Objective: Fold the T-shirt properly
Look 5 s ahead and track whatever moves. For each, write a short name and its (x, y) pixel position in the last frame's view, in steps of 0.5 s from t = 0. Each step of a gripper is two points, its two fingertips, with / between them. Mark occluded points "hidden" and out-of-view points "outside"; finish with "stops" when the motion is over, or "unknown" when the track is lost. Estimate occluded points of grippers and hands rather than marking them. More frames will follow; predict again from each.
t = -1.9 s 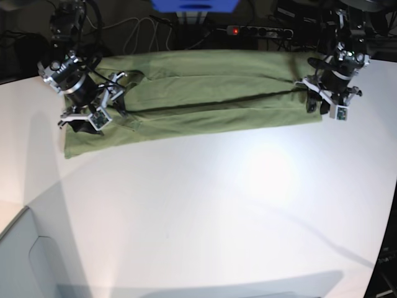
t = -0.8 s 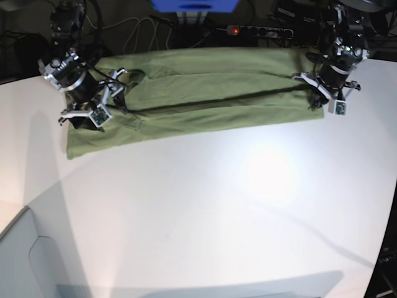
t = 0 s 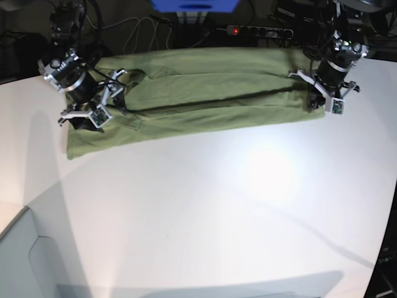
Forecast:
robot's left gripper: (320, 110)/(319, 110) (322, 110)/(318, 110) (316, 100)/(306, 97) (339, 92)/(321, 92) (312, 79)/(293, 79) (313, 88)/(295, 88) (314, 92)/(295, 92) (320, 97)/(301, 97) (338, 99)/(319, 99) stops
robot's right gripper: (120, 120)/(100, 134) (120, 120)/(100, 134) (120, 120)/(101, 134) (138, 118)/(120, 133) (141, 123)/(123, 138) (142, 123)/(134, 131) (139, 117)/(138, 118) (132, 105)/(131, 106) (137, 99)/(122, 115) (98, 127)/(80, 140) (100, 98)/(83, 111)

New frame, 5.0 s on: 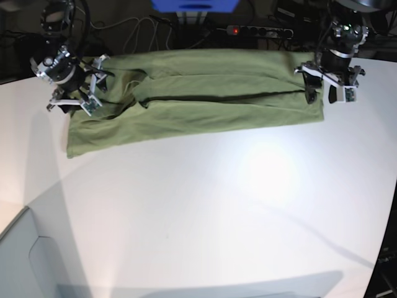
robot's left gripper: (339, 101)/(320, 101) (340, 102)/(321, 103) (340, 102)/(321, 103) (340, 101)/(321, 102) (359, 108)/(340, 110) (393, 102)/(375, 108) (385, 81)/(369, 87) (381, 77)/(365, 83) (381, 78)/(365, 84) (382, 79)/(366, 85) (385, 87)/(368, 93)
robot's right gripper: (100, 98)/(83, 111) (97, 108)/(80, 122) (98, 144)/(89, 150) (96, 124)/(95, 124) (106, 123)/(106, 123) (199, 118)/(199, 119) (244, 102)/(243, 106) (254, 105)/(248, 122) (256, 91)/(251, 108) (267, 73)/(265, 90) (268, 94)/(264, 112)

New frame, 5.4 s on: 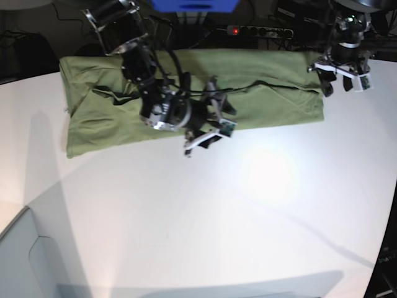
robot's left gripper: (354, 87)/(337, 92) (344, 87)/(324, 94) (338, 84)/(318, 92) (338, 84)/(319, 91) (331, 89)/(325, 92) (323, 92)/(321, 93) (332, 94)/(317, 100) (342, 92)/(326, 99) (336, 91)/(324, 96) (330, 94)/(328, 94) (325, 118)/(323, 119)
robot's right gripper: (232, 121)/(225, 138) (189, 130)/(179, 145) (180, 126)/(170, 142) (163, 136)/(151, 150) (133, 151)/(118, 164) (101, 145)/(85, 155) (102, 141)/(86, 152) (103, 138)/(87, 148) (103, 138)/(86, 148) (102, 138)/(86, 148) (73, 140)/(56, 148)

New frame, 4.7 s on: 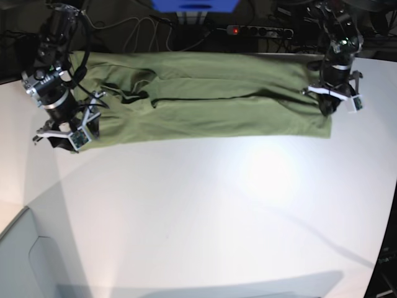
green T-shirt: (195, 98) (178, 99) (167, 99) (161, 99) (159, 99) (158, 99) (158, 99) (157, 98) (156, 98) (157, 100) (159, 105)
robot's left gripper: (338, 108)/(336, 109) (291, 121)/(289, 121) (210, 118)/(207, 117) (181, 116)/(179, 115) (180, 119)/(178, 118) (196, 132)/(180, 127) (204, 102)/(190, 97) (186, 88)/(174, 82) (188, 100)/(175, 93) (248, 120)/(234, 117) (270, 123)/(256, 122)
robot's right gripper: (92, 143)/(76, 153) (70, 134)/(53, 141) (70, 127)/(53, 134) (70, 128)/(53, 135) (68, 129)/(50, 137) (68, 129)/(51, 137) (68, 129)/(50, 137) (65, 129)/(42, 138) (78, 111)/(53, 119) (92, 106)/(68, 112) (95, 120)/(72, 126)

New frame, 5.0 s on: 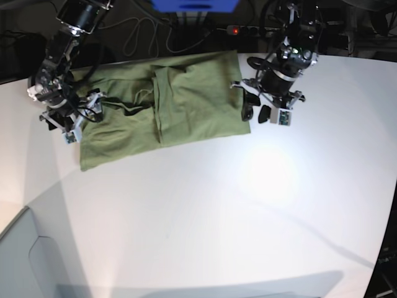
green T-shirt: (159, 105) (153, 106) (154, 107) (166, 106) (181, 106) (183, 104) (183, 102) (183, 102) (184, 102) stops
robot's left gripper: (270, 123)/(256, 122) (287, 118)/(274, 118) (272, 111)/(259, 112) (262, 117)/(249, 117) (264, 117)/(251, 117) (264, 116)/(252, 117) (305, 106)/(292, 108) (317, 102)/(304, 105) (317, 103)/(304, 106) (319, 112)/(306, 115) (319, 116)/(307, 119)
robot's right gripper: (95, 120)/(72, 126) (88, 123)/(87, 123) (80, 136)/(79, 137) (150, 130)/(149, 131) (197, 118)/(197, 119) (202, 104)/(198, 110) (184, 128)/(168, 147) (186, 131)/(171, 148) (175, 129)/(174, 130) (182, 91)/(181, 92) (212, 76)/(212, 77)

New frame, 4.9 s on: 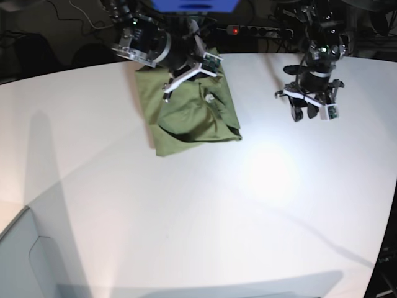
green T-shirt: (187, 102) (186, 102) (186, 102) (187, 101) (187, 101) (187, 101) (187, 101) (188, 101) (196, 101) stops
robot's left gripper: (319, 116)/(307, 119) (327, 126)/(314, 129) (328, 125)/(315, 127) (329, 125)/(316, 128) (260, 114)/(241, 116) (236, 117)/(217, 118) (235, 122)/(222, 122) (230, 122)/(229, 122) (251, 121)/(250, 122) (255, 107)/(242, 109) (253, 97)/(239, 99)
robot's right gripper: (212, 77)/(212, 79) (213, 69)/(212, 70) (222, 59)/(218, 82) (175, 134)/(156, 154) (136, 143)/(116, 158) (135, 141)/(115, 156) (135, 136)/(116, 151) stops

